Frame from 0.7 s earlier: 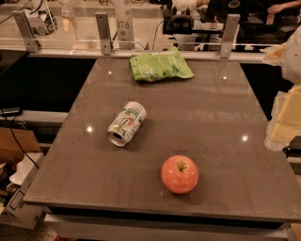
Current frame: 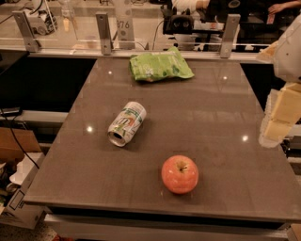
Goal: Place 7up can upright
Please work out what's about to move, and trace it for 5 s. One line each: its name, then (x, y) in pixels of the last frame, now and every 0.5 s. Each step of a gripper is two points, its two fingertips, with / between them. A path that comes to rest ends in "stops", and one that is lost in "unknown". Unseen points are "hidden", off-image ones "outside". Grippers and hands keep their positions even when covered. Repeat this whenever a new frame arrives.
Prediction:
robot gripper with yellow fingers: (268, 144)/(258, 57) (243, 136)/(226, 59) (219, 129)/(195, 60) (199, 122)/(171, 59) (181, 120)/(148, 60) (167, 129)/(122, 75) (156, 136)/(103, 90) (150, 139)/(90, 102) (150, 141)/(87, 110) (141, 141)/(101, 122) (135, 138)/(109, 126)

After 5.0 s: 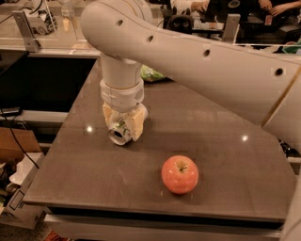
white and green 7up can: (128, 123) (127, 116) (129, 106) (131, 97) (135, 93) (139, 90) (143, 90) (146, 92) (146, 96) (146, 100) (147, 102)
robot gripper with yellow fingers: (135, 138)/(109, 126) (133, 131)/(108, 117) (132, 120)/(110, 104) (132, 110)/(114, 91) (132, 106)/(121, 84) (132, 101)/(128, 78) (135, 99)/(134, 75) (138, 100)/(140, 76) (138, 102)/(142, 79) (139, 105)/(144, 82) (139, 106)/(146, 85)

